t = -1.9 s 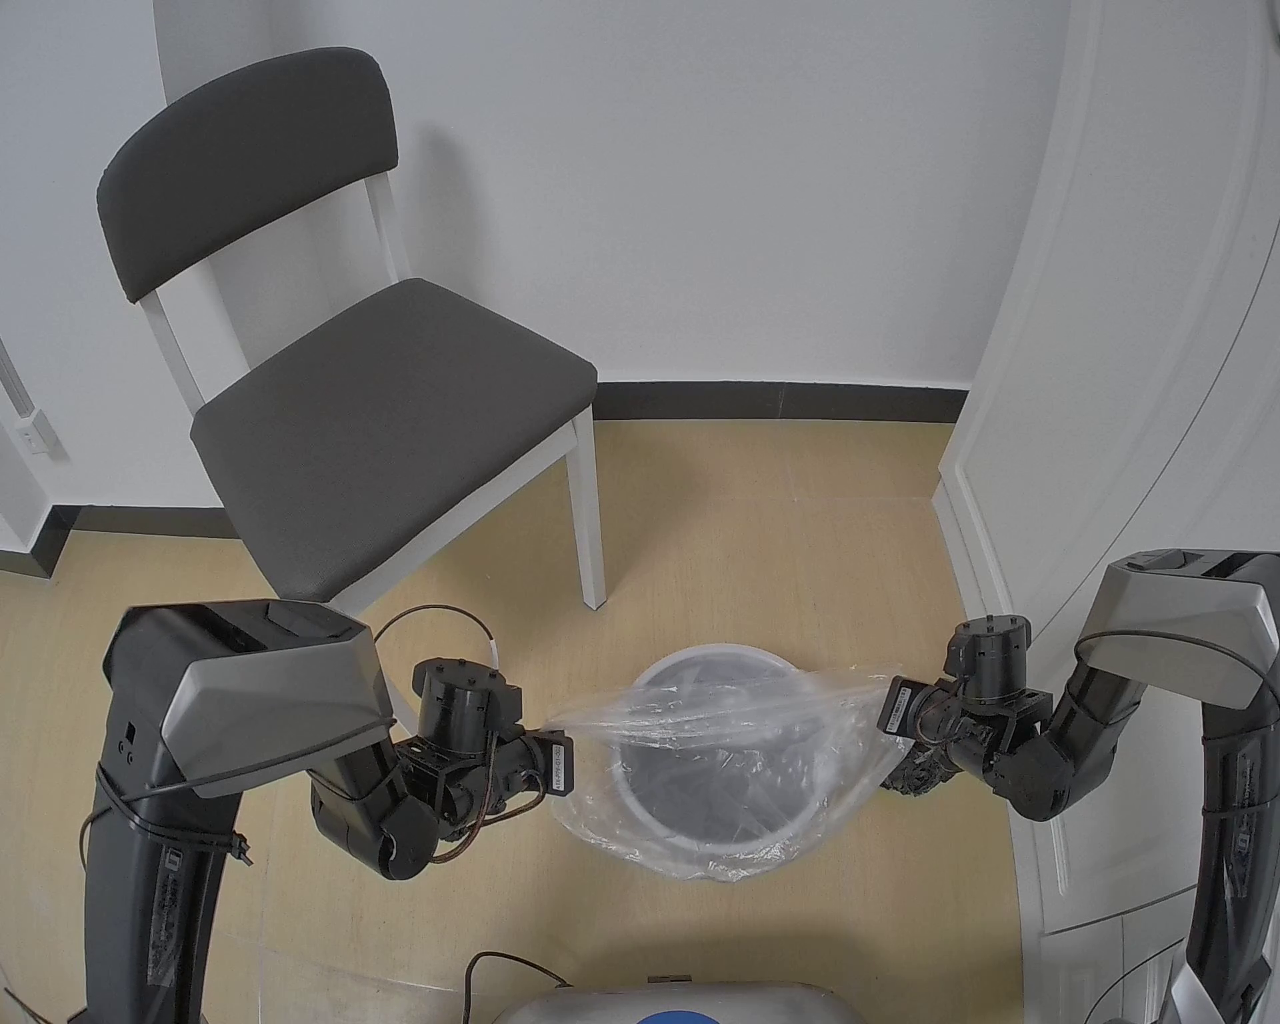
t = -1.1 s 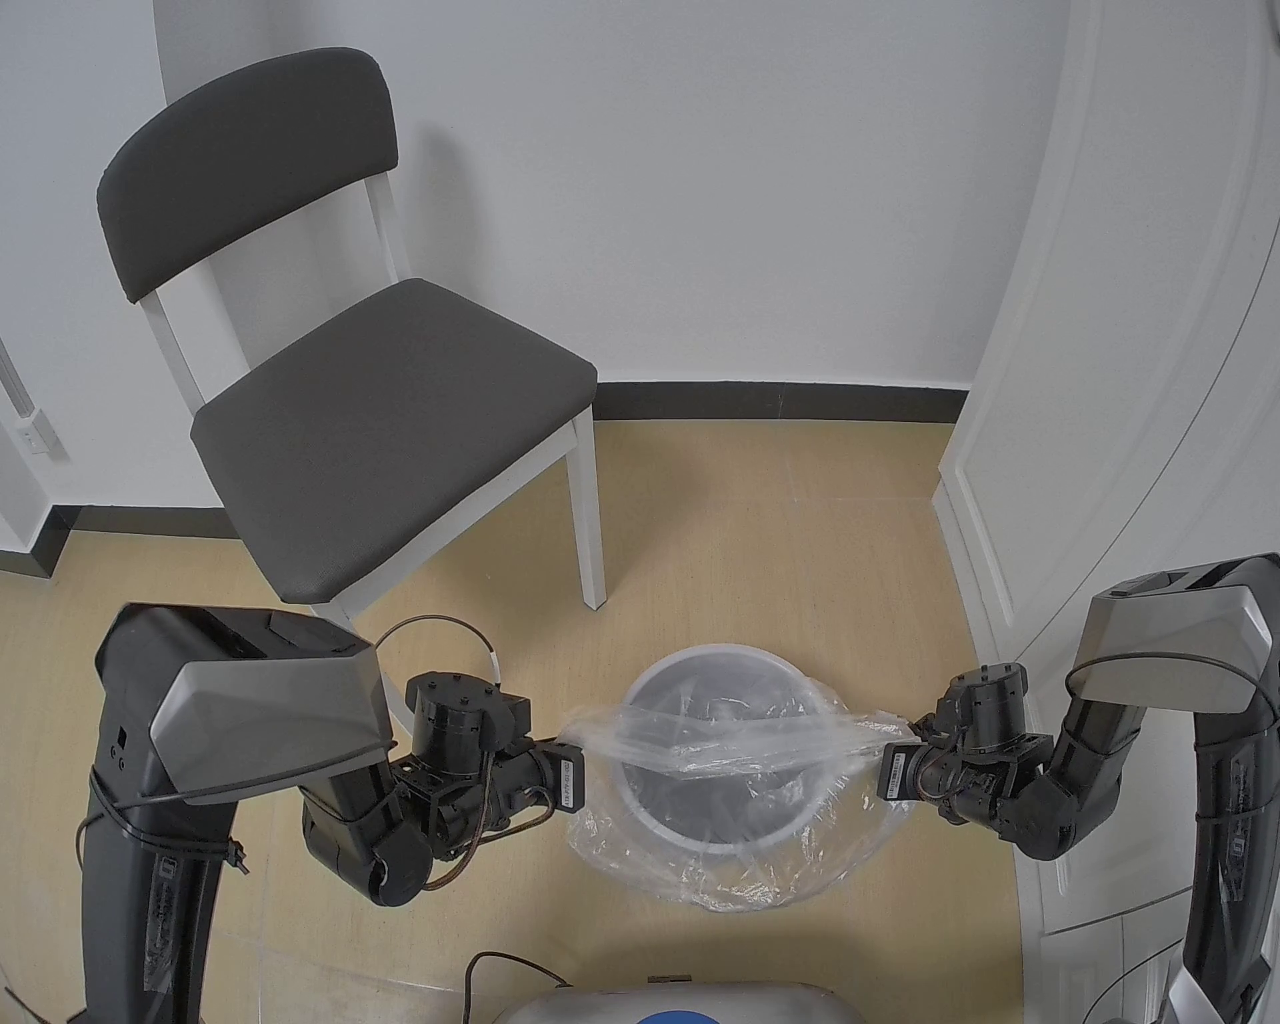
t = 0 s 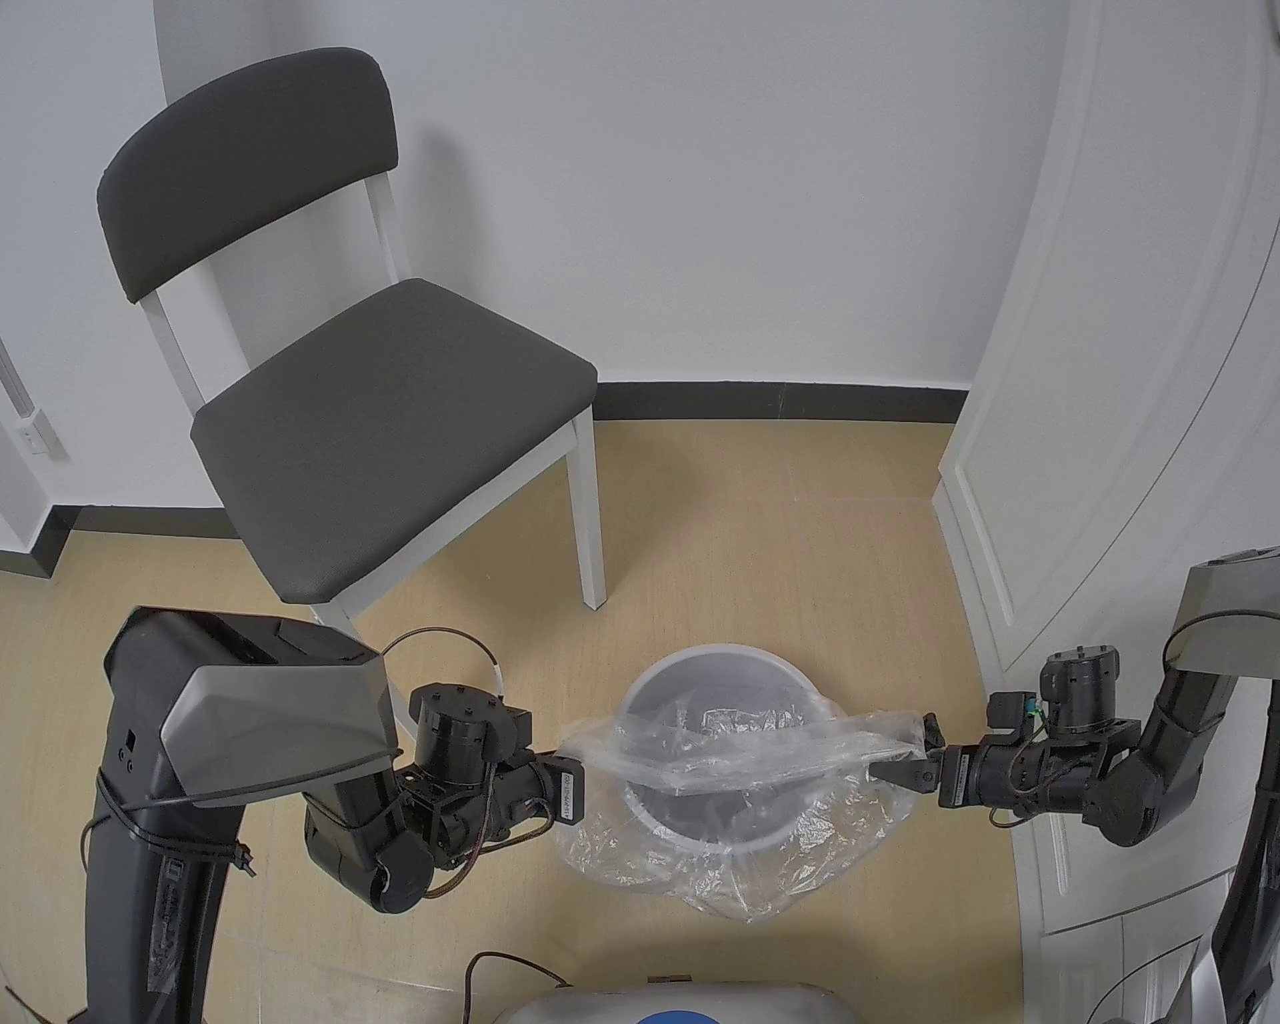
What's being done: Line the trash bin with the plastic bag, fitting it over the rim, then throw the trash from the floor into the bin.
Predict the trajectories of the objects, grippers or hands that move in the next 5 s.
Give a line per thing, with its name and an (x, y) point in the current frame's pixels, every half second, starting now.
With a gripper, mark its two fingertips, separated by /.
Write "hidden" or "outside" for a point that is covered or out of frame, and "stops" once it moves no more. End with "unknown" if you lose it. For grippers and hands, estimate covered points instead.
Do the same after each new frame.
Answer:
robot's left gripper: (573, 755)/(577, 756) (551, 763)/(556, 763) (556, 753)/(561, 754) (602, 741)/(607, 742) (542, 756)/(630, 772) (530, 763)/(613, 787) (516, 746)/(600, 781) (512, 739)/(598, 777) stops
robot's right gripper: (876, 770)/(936, 766) (933, 751)/(975, 753) (939, 730)/(987, 732) (883, 725)/(959, 711) (871, 741)/(950, 714) (904, 742)/(990, 720) (945, 737)/(1038, 710) (939, 742)/(1038, 700) (943, 726)/(1044, 689) (945, 726)/(1044, 692) (936, 742)/(1035, 706)

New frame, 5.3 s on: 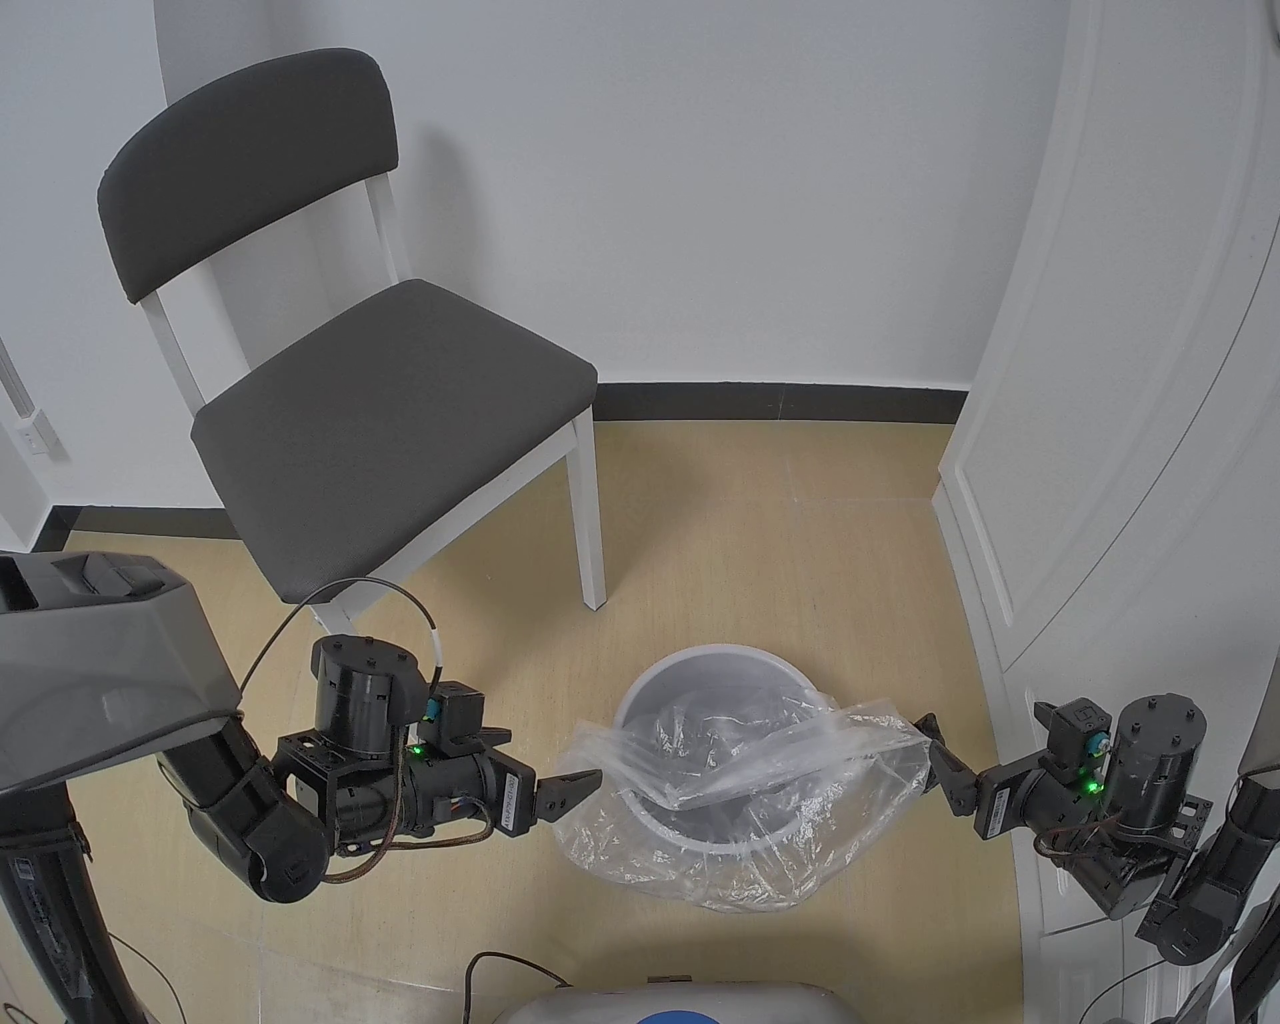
clear plastic bag: (738, 800) (738, 800) (736, 800) (735, 800) (734, 800) (734, 800) (731, 792) (723, 750) (704, 739) (714, 746) (718, 748)
robot's left gripper: (508, 737)/(596, 777) (508, 735)/(596, 776) (508, 730)/(595, 770) (504, 722)/(592, 762) (486, 709)/(573, 744) (477, 700)/(564, 732) (472, 694)/(558, 725) (469, 691)/(556, 721) (469, 690)/(556, 721) (470, 690)/(557, 722) (470, 679)/(558, 709)
robot's right gripper: (939, 745)/(1037, 709) (936, 747)/(1035, 710) (905, 754)/(1000, 713) (851, 753)/(929, 680) (806, 816)/(845, 717) (764, 828)/(796, 736) (772, 747)/(774, 743) (775, 601)/(779, 598) (737, 566)/(766, 551) (732, 622)/(814, 585) (806, 621)/(898, 597)

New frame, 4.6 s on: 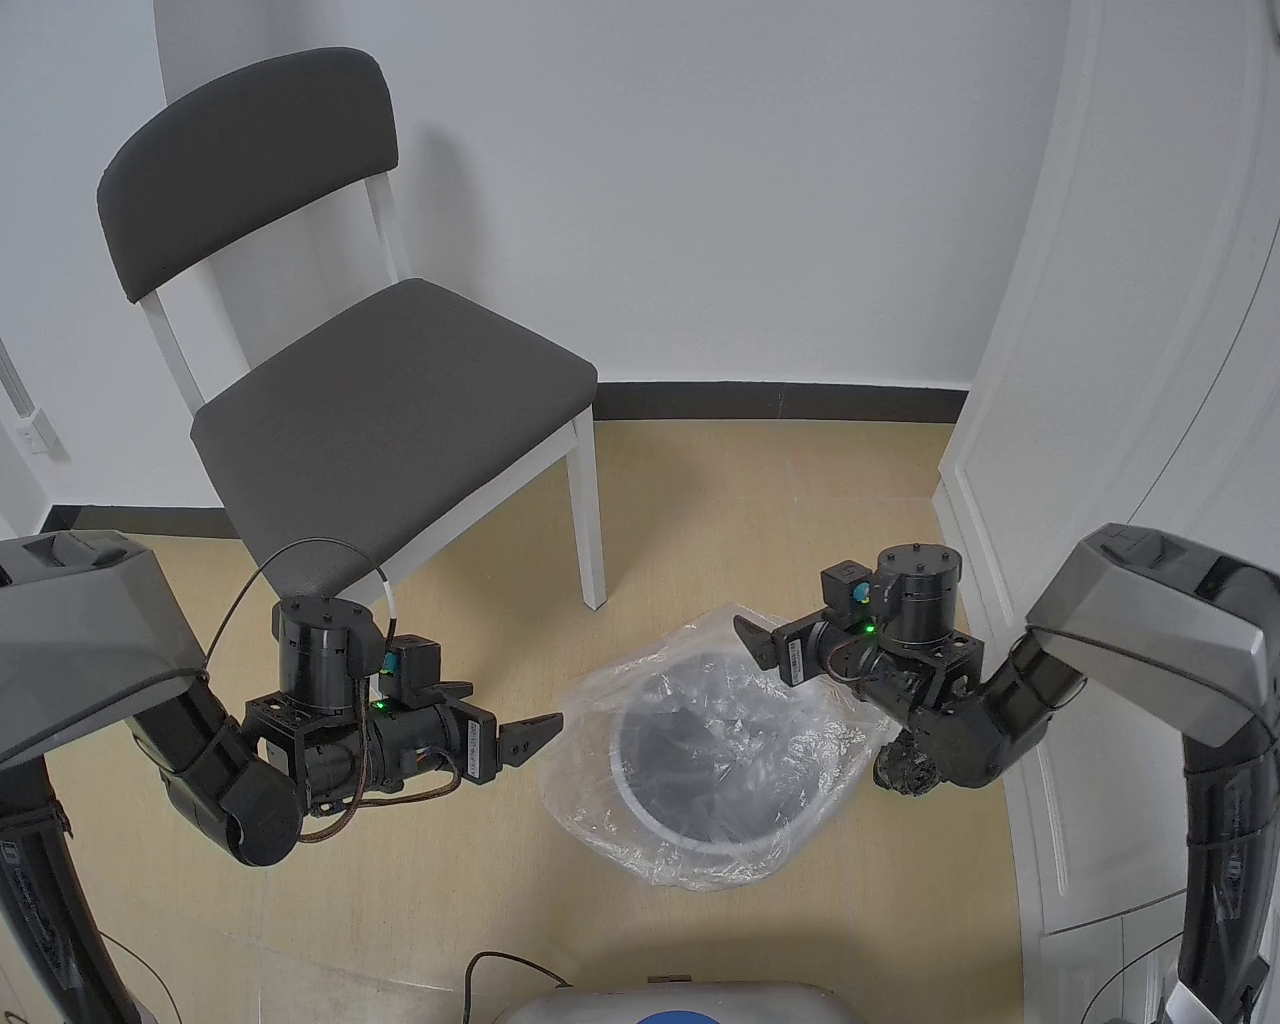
robot's left gripper: (470, 689)/(557, 720) (471, 678)/(560, 709) (470, 657)/(560, 679) (465, 643)/(557, 660) (466, 643)/(559, 659) (467, 642)/(561, 658) (469, 643)/(562, 660) (500, 672)/(595, 696) (538, 749)/(629, 776) (558, 714)/(645, 738) (602, 707)/(610, 710)
robot's right gripper: (742, 620)/(826, 584) (826, 630)/(919, 617) (877, 618)/(967, 630) (842, 693)/(931, 690) (817, 769)/(903, 758) (847, 773)/(851, 773) (889, 790)/(893, 789) (829, 799)/(907, 784) (866, 774)/(944, 750) (865, 740)/(944, 716) (872, 733)/(950, 709)

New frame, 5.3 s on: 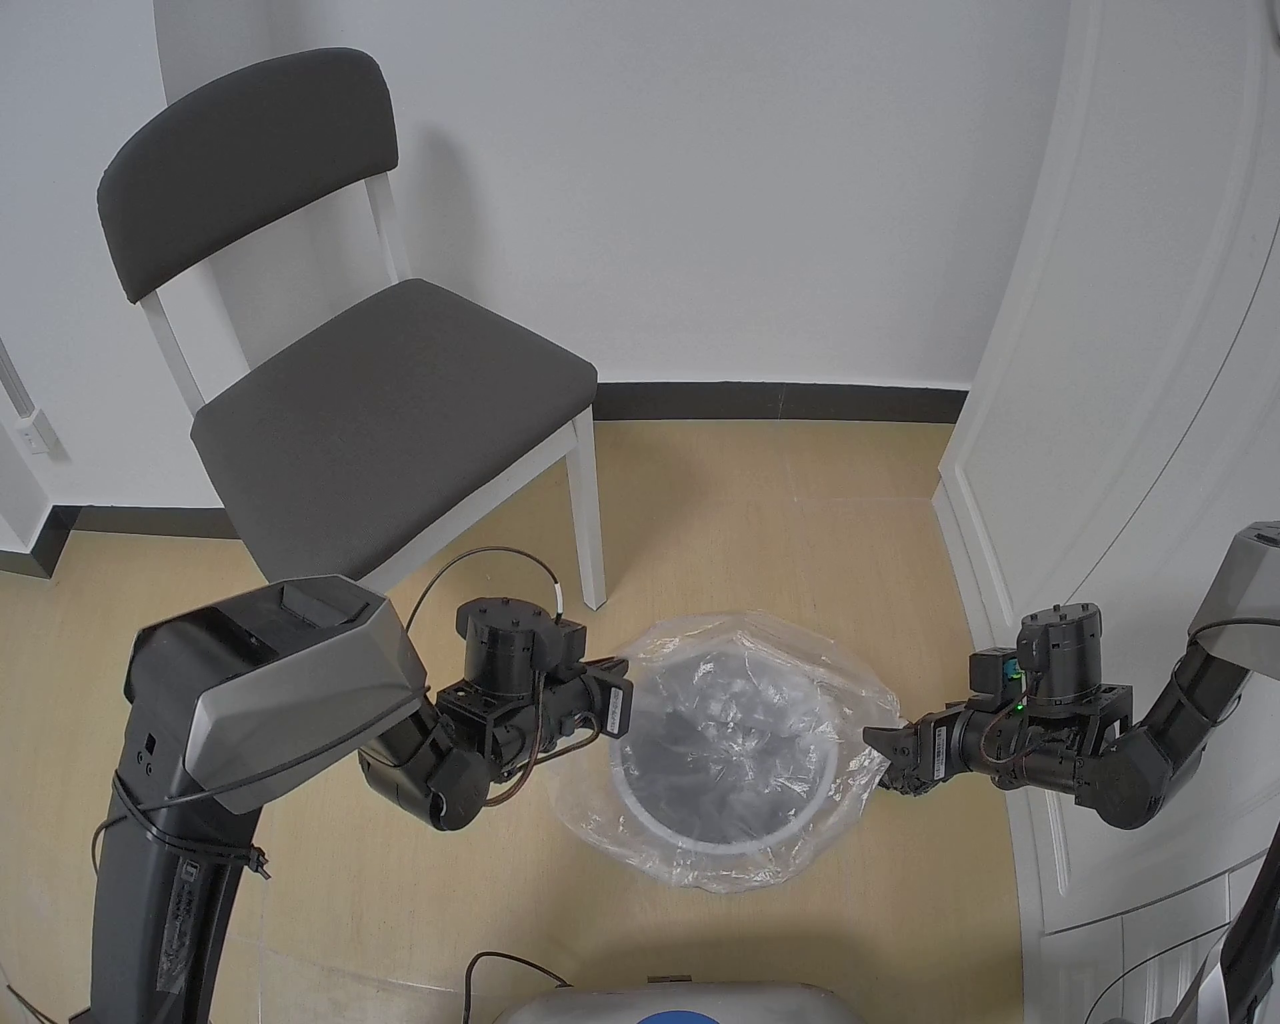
robot's left gripper: (618, 664)/(622, 666) (630, 606)/(636, 607) (579, 623)/(664, 635) (525, 629)/(609, 644) (538, 652)/(617, 670) (551, 626)/(629, 641) (563, 652)/(638, 666) (549, 680)/(623, 693) (527, 677)/(604, 687) (487, 672)/(569, 683) (483, 662)/(567, 676)
robot's right gripper: (870, 733)/(949, 709) (862, 722)/(940, 701) (838, 717)/(916, 702) (792, 721)/(870, 706) (809, 699)/(884, 686) (813, 684)/(888, 672) (826, 678)/(897, 670) (830, 702)/(900, 693) (850, 688)/(924, 682) (874, 693)/(953, 691) (872, 719)/(954, 713)

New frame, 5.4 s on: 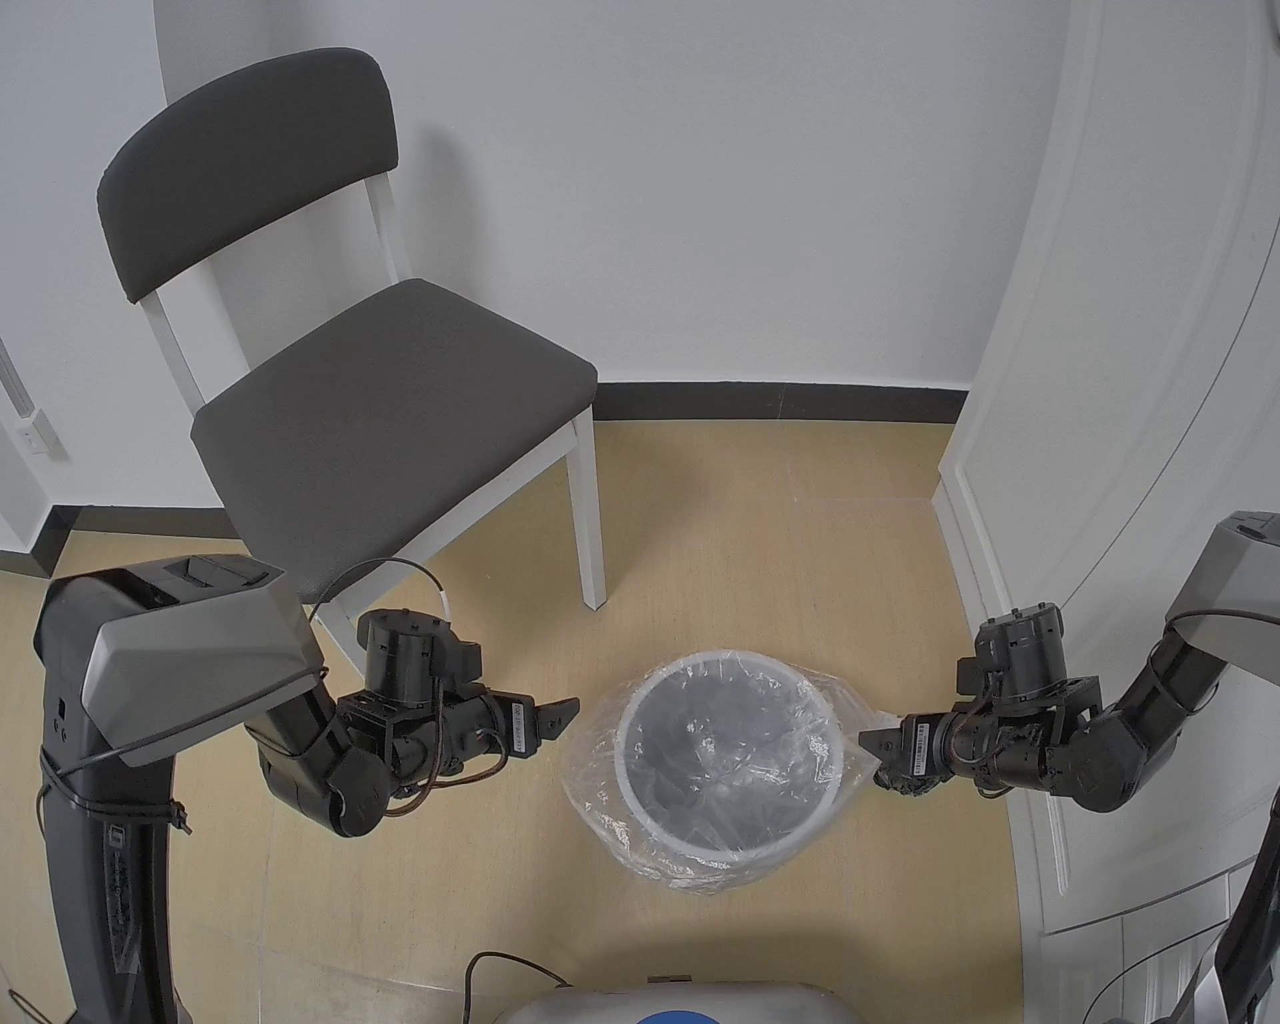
clear plastic bag: (722, 768) (721, 770) (720, 772) (728, 778) (720, 764) (707, 749) (696, 730) stops
round gray trash bin: (728, 756) (728, 756) (728, 756) (740, 764) (726, 746) (711, 734) (698, 712) (692, 702) stops
robot's left gripper: (489, 693)/(573, 705) (488, 691)/(574, 700) (489, 700)/(574, 709) (495, 718)/(579, 728) (510, 752)/(593, 767) (506, 755)/(587, 770) (498, 712)/(576, 728) (473, 727)/(552, 743) (464, 732)/(544, 749) stops
robot's right gripper: (867, 738)/(950, 730) (811, 747)/(897, 742) (809, 815)/(893, 799) (829, 839)/(911, 810) (823, 815)/(905, 795) (823, 812)/(904, 788) (797, 764)/(876, 743) (827, 746)/(910, 726) (739, 684)/(830, 670) (750, 683)/(796, 679) (797, 694)/(801, 693)

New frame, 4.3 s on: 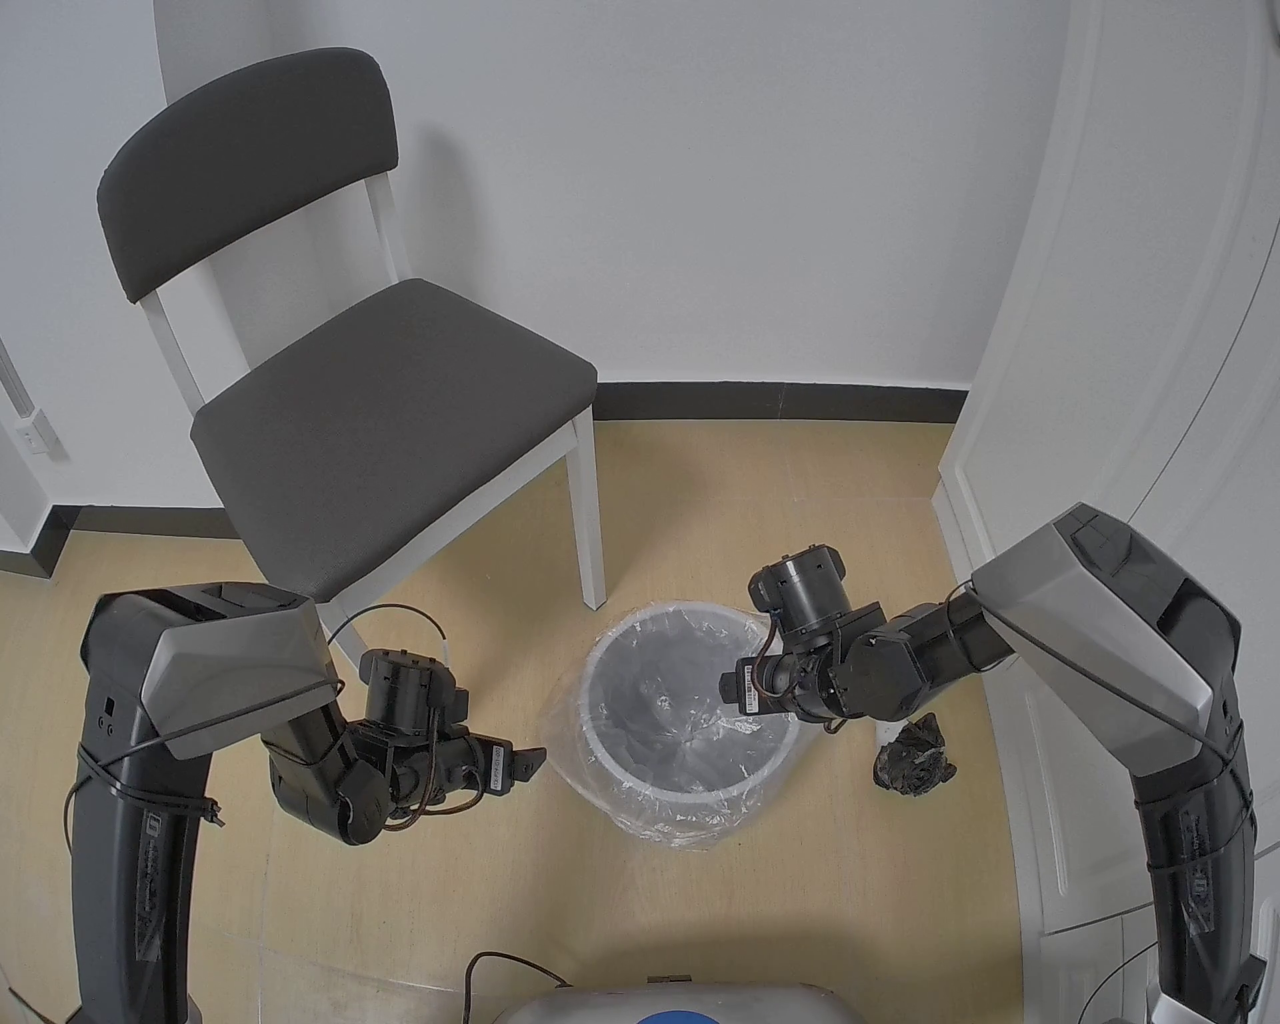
clear plastic bag: (692, 722) (690, 724) (692, 726) (687, 728) (675, 718) (677, 716) (667, 716) stops
round gray trash bin: (692, 702) (690, 702) (690, 702) (690, 700) (678, 690) (676, 690) (663, 690) stops
robot's right gripper: (730, 686)/(819, 677) (779, 691)/(784, 690) (823, 723)/(828, 722) (813, 758)/(817, 757) (793, 713)/(798, 712) (805, 699)/(817, 699) (792, 702)/(874, 699) (770, 652)/(859, 645) (714, 627)/(799, 620) (742, 617)/(823, 615) (738, 618)/(820, 616)

